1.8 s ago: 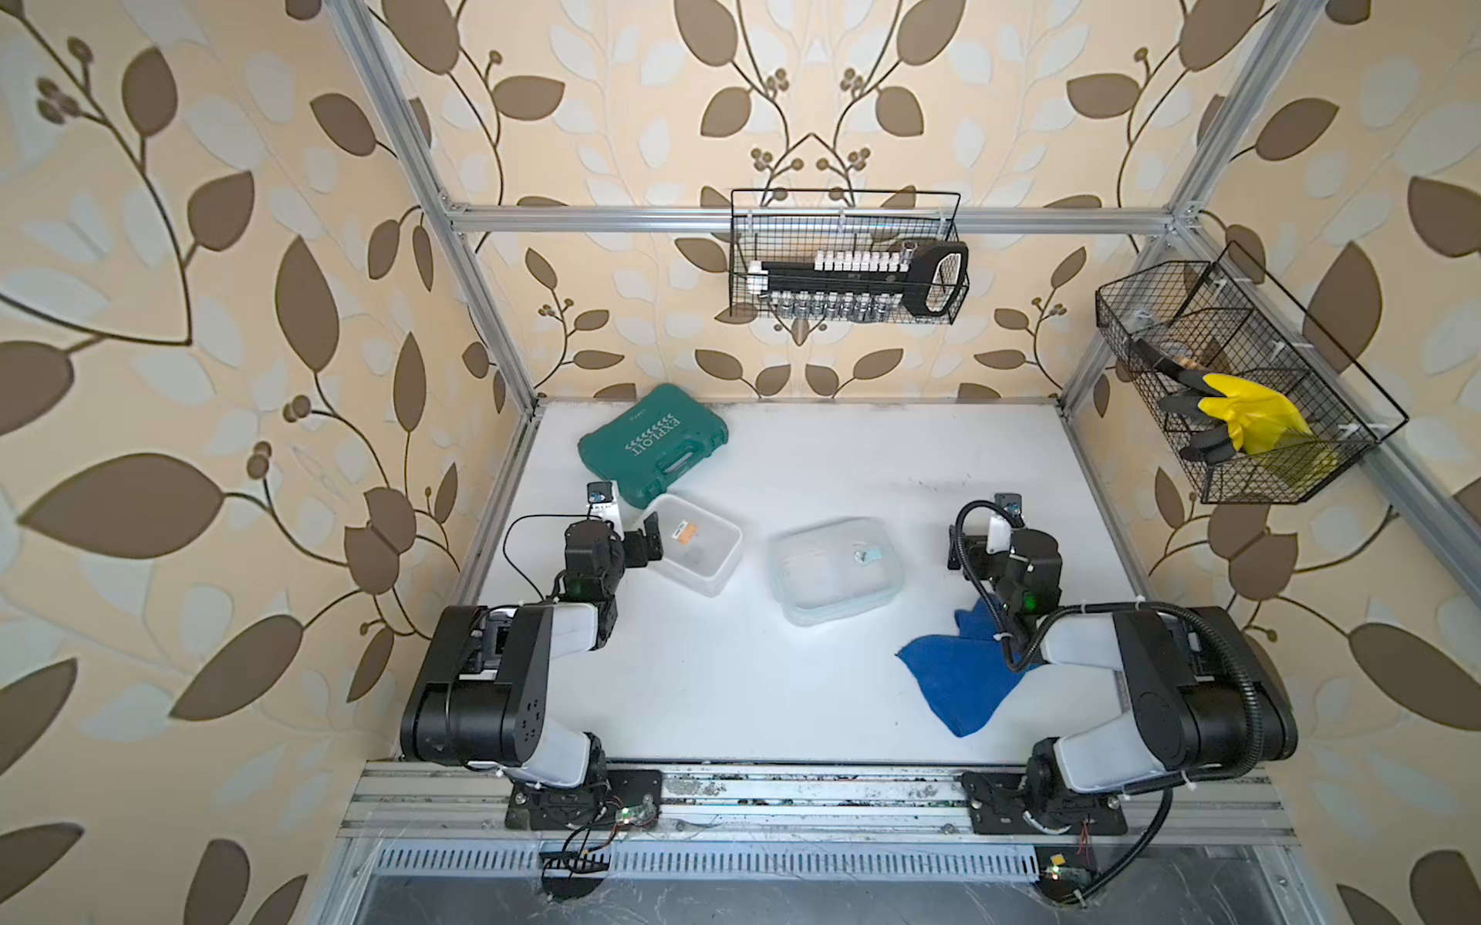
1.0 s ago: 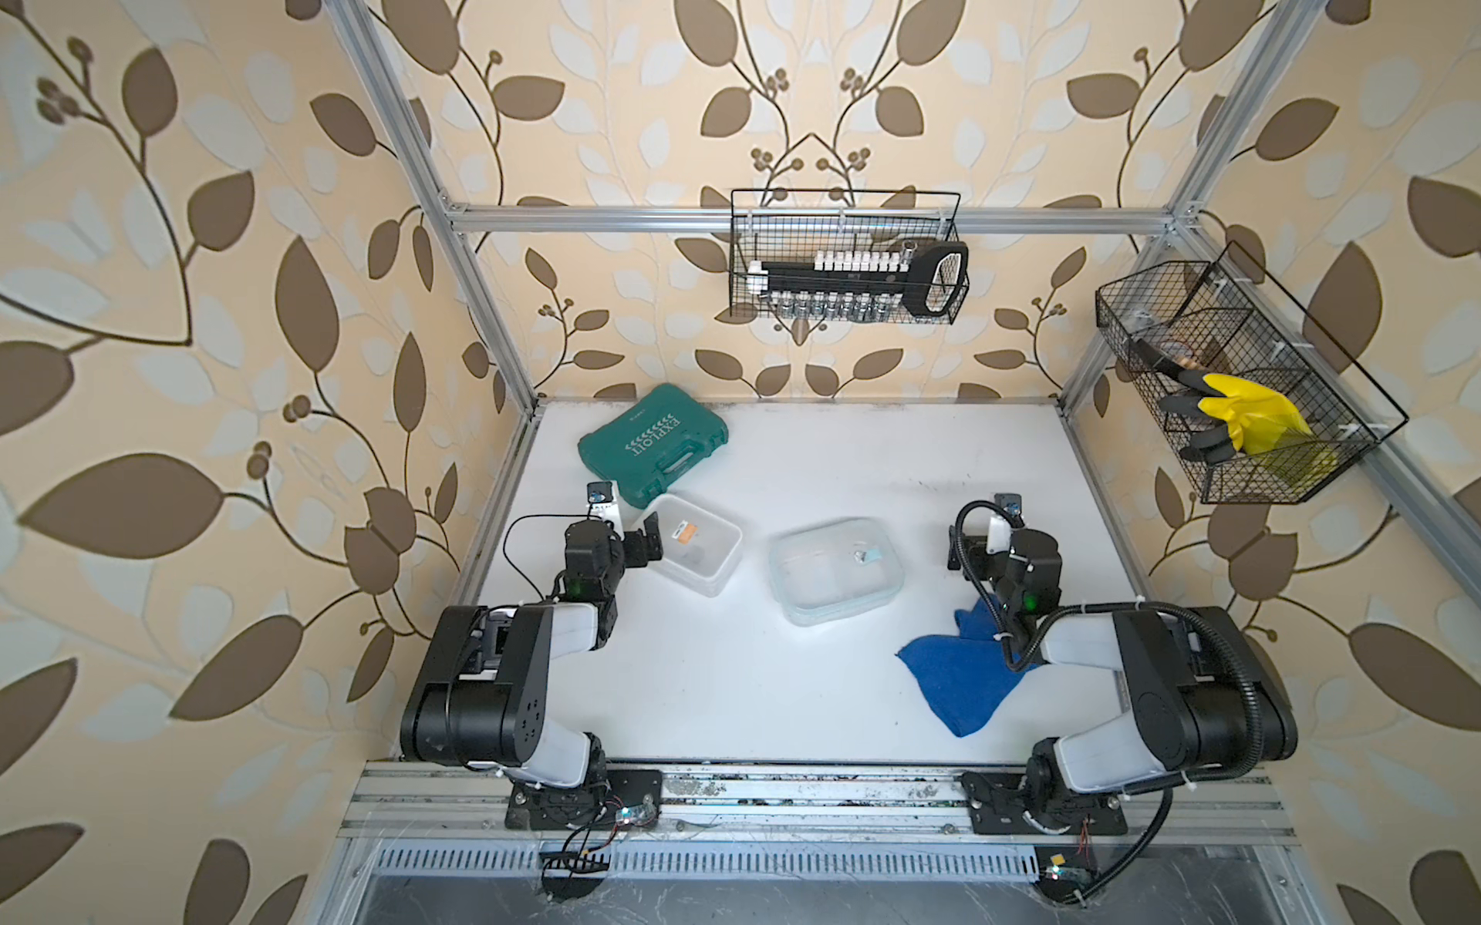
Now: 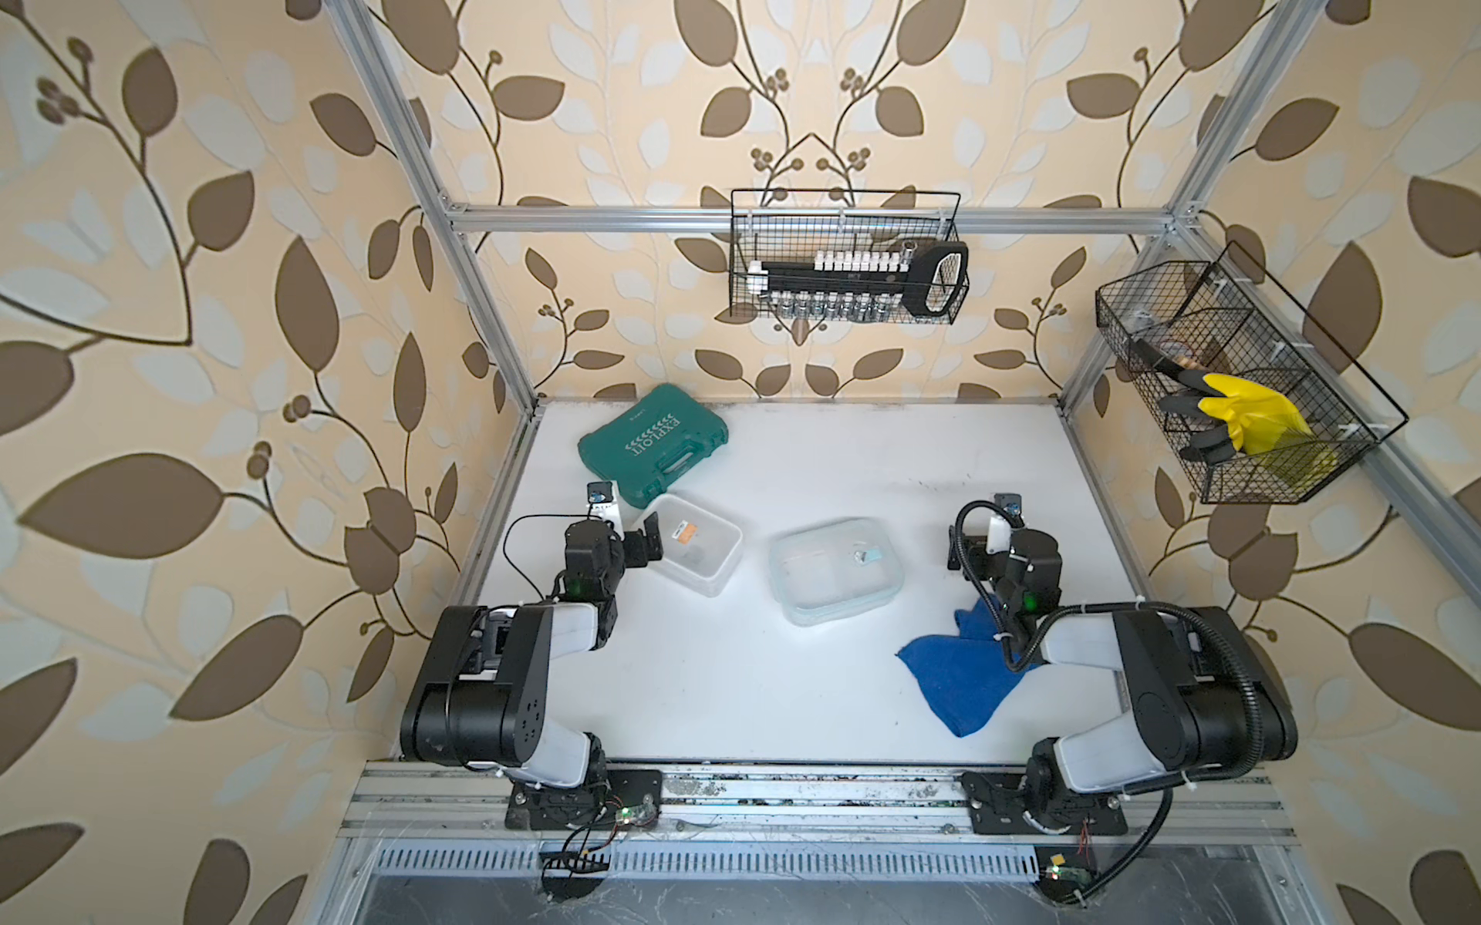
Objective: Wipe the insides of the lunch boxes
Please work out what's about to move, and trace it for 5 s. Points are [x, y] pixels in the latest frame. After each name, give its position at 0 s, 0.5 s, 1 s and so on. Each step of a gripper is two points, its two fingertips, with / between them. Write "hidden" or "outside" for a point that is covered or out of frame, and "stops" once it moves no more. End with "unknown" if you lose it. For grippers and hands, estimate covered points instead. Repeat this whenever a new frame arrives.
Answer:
robot's left gripper: [602, 520]/[655, 517] [603, 484]/[657, 471] [681, 555]/[735, 543] [726, 603]/[780, 593] [758, 581]/[810, 573] [767, 565]/[820, 558] [772, 567]/[824, 560] [777, 560]/[829, 555] [773, 563]/[826, 556] [777, 562]/[829, 554] [793, 549]/[844, 541]
robot's right gripper: [952, 528]/[1006, 527] [958, 480]/[1013, 483] [909, 522]/[940, 537] [887, 563]/[911, 584] [883, 563]/[905, 584] [907, 547]/[934, 567] [905, 542]/[931, 562] [891, 551]/[912, 569] [896, 529]/[916, 547] [874, 547]/[890, 563] [891, 566]/[909, 584]

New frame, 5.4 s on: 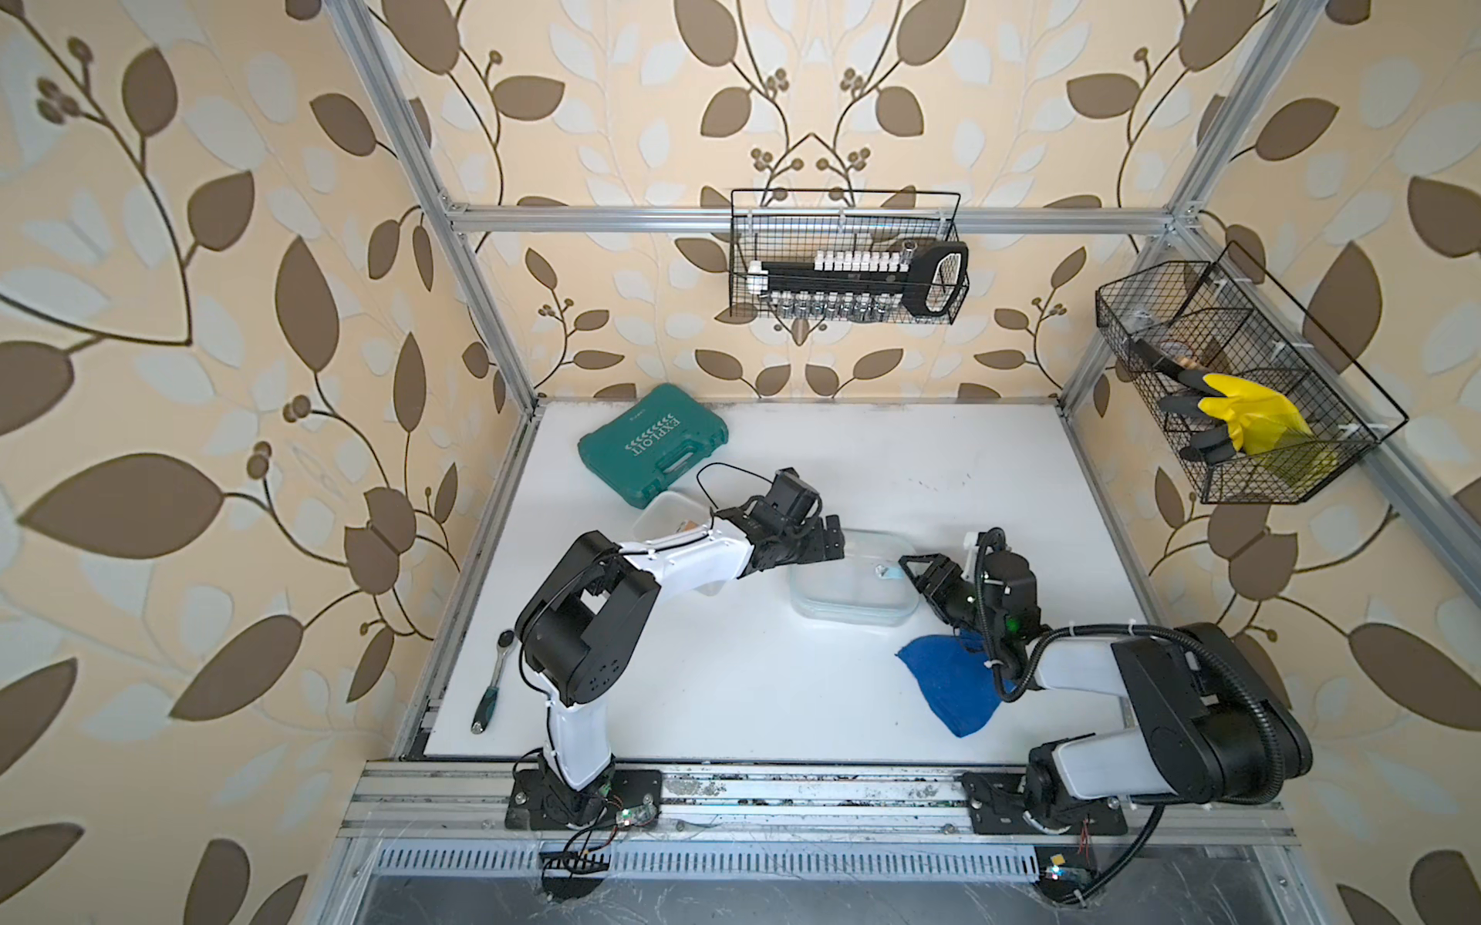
robot's left gripper: [792, 548]/[843, 541] [793, 571]/[848, 569] [793, 561]/[848, 557] [797, 543]/[851, 545] [806, 539]/[858, 547] [810, 549]/[866, 563] [785, 554]/[841, 569] [805, 548]/[856, 569] [813, 547]/[862, 565] [801, 560]/[850, 575] [792, 559]/[844, 575]
robot's right gripper: [902, 560]/[917, 580] [906, 565]/[916, 584] [910, 550]/[917, 564] [911, 541]/[918, 554] [917, 544]/[918, 545] [915, 554]/[936, 578] [923, 578]/[935, 610] [920, 578]/[924, 604] [929, 569]/[931, 592] [921, 556]/[922, 574] [918, 549]/[918, 569]

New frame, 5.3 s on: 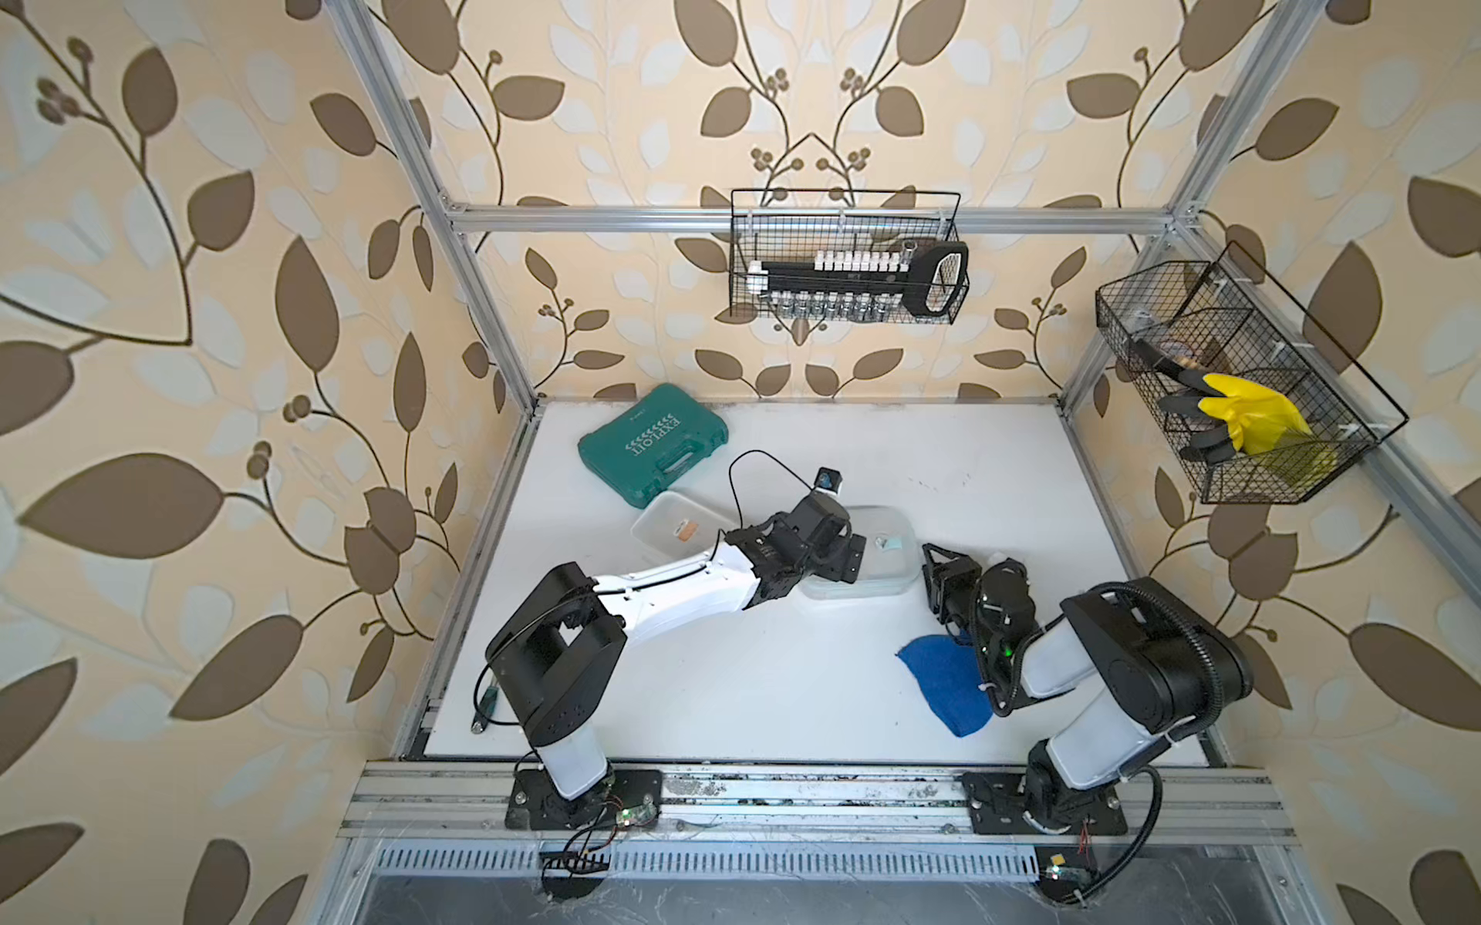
robot's left gripper: [805, 531]/[858, 548] [817, 543]/[863, 561] [835, 543]/[871, 558] [844, 543]/[873, 556] [846, 543]/[875, 556] [791, 547]/[845, 561] [756, 560]/[807, 560] [796, 535]/[840, 535] [811, 530]/[854, 530] [783, 550]/[828, 542] [794, 551]/[830, 532]
robot's right gripper: [925, 546]/[924, 566] [916, 542]/[913, 560] [912, 538]/[911, 550] [915, 539]/[914, 548] [914, 543]/[914, 544] [898, 479]/[911, 492] [832, 509]/[859, 508] [851, 529]/[878, 528] [876, 518]/[905, 519] [856, 518]/[885, 514] [851, 527]/[878, 522]

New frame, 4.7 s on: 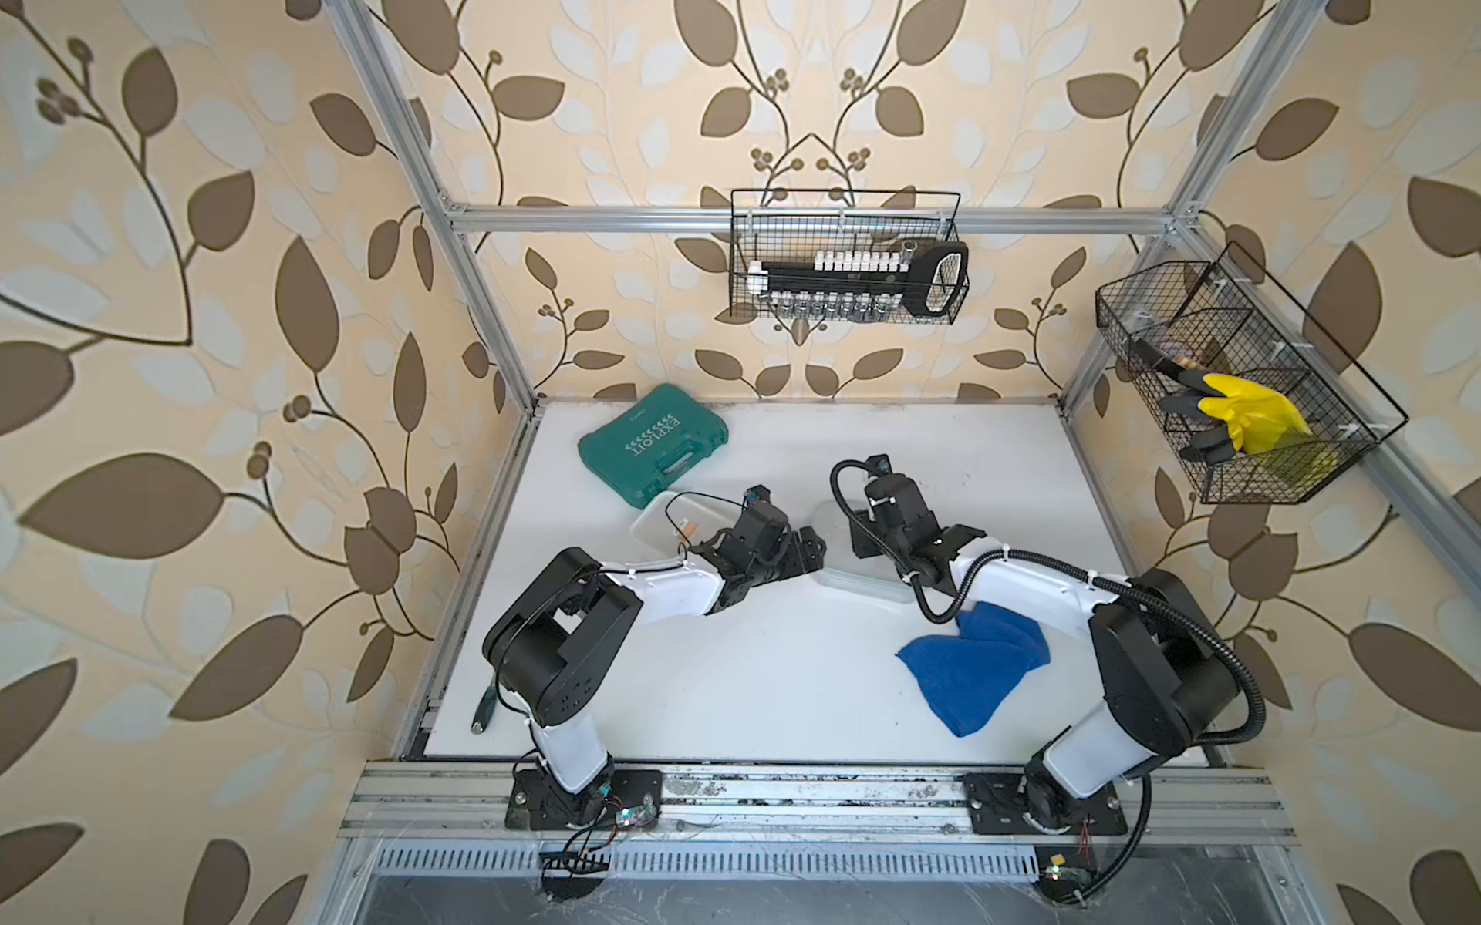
robot's left gripper: [781, 558]/[824, 546] [798, 553]/[829, 534] [811, 544]/[830, 527] [812, 545]/[827, 528] [811, 542]/[823, 529] [807, 543]/[820, 531] [799, 542]/[815, 531] [797, 544]/[814, 534] [793, 548]/[794, 548] [775, 528]/[815, 520] [819, 480]/[868, 489]
robot's right gripper: [852, 519]/[881, 514] [856, 532]/[879, 529] [862, 533]/[877, 533] [863, 537]/[875, 537] [864, 537]/[874, 538] [860, 536]/[870, 537] [856, 534]/[863, 535] [856, 535]/[858, 535] [850, 538]/[851, 538] [834, 547]/[864, 550] [910, 566]/[949, 582]

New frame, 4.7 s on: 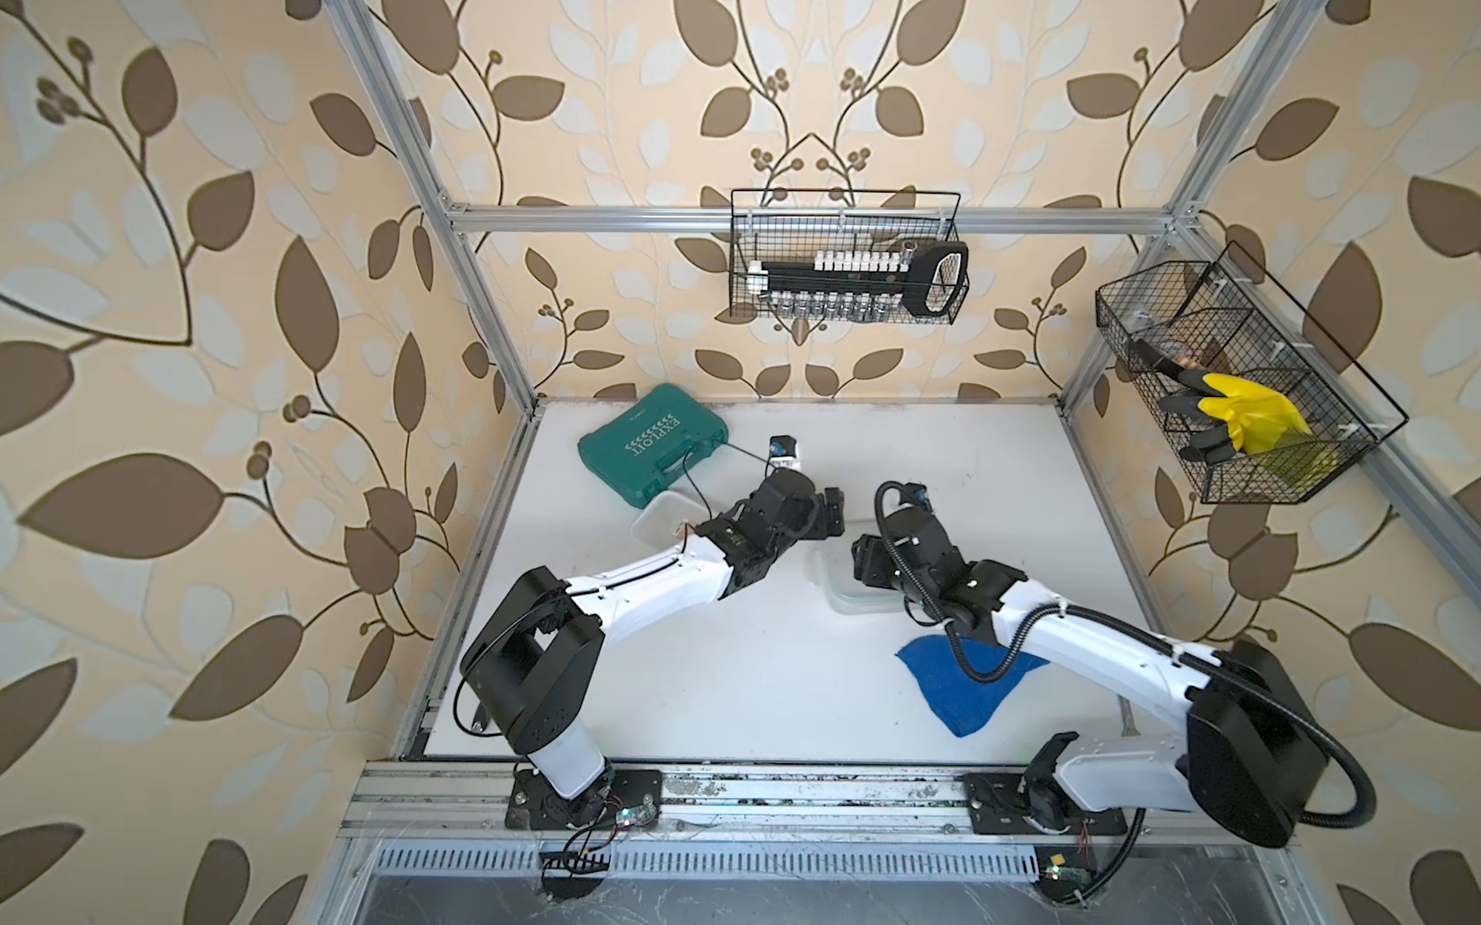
clear lunch box with pale teal lid: [884, 564] [886, 564] [875, 559] [856, 548] [845, 544] stops
robot's left gripper: [788, 496]/[840, 495] [817, 515]/[862, 528] [824, 531]/[860, 541] [803, 556]/[837, 560] [805, 577]/[839, 577] [791, 587]/[831, 587] [806, 512]/[851, 519] [813, 535]/[851, 543] [821, 533]/[855, 541] [839, 539]/[870, 548] [850, 539]/[874, 546]
robot's right gripper: [855, 547]/[890, 553] [917, 581]/[955, 600] [901, 567]/[932, 587] [879, 531]/[909, 547] [854, 506]/[883, 520] [855, 508]/[884, 524] [895, 529]/[918, 553] [893, 545]/[906, 571] [884, 542]/[892, 568] [879, 541]/[882, 565] [877, 538]/[878, 559]

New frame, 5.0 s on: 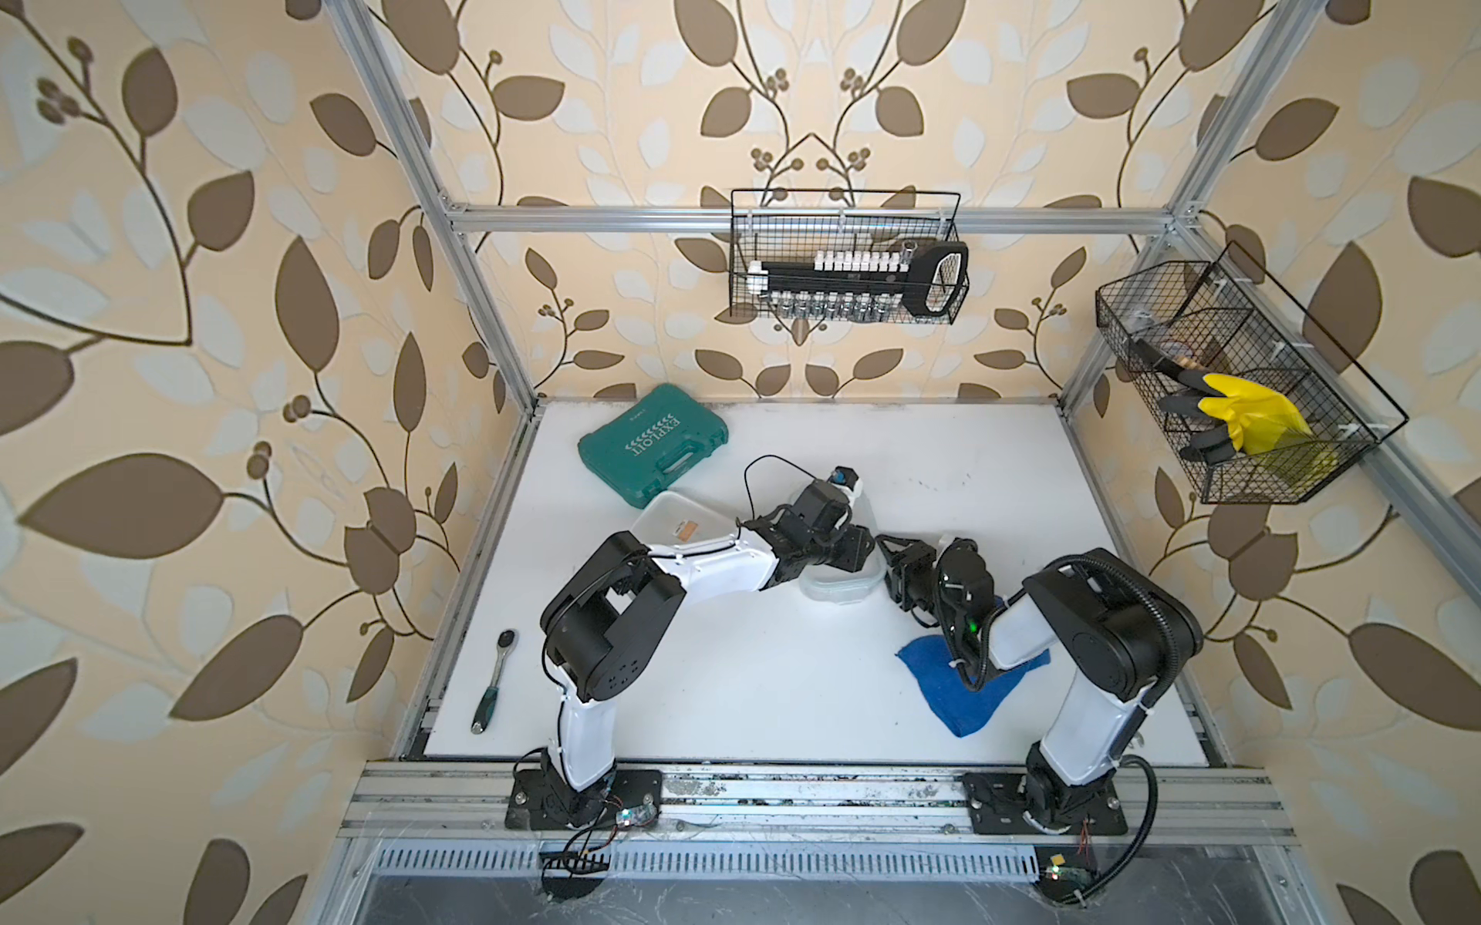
robot's left gripper: [850, 539]/[874, 546] [856, 542]/[875, 547] [867, 543]/[877, 546] [875, 544]/[877, 545] [883, 545]/[884, 545] [854, 545]/[860, 546] [844, 563]/[849, 564] [814, 573]/[838, 576] [775, 596]/[815, 598] [791, 562]/[830, 563] [778, 551]/[817, 554]
robot's right gripper: [877, 538]/[878, 559] [878, 536]/[877, 552] [880, 538]/[879, 550] [882, 540]/[884, 552] [887, 546]/[890, 557] [886, 543]/[889, 553] [886, 554]/[886, 555] [888, 553]/[891, 568] [885, 559]/[892, 578] [877, 565]/[885, 584] [877, 564]/[884, 588]

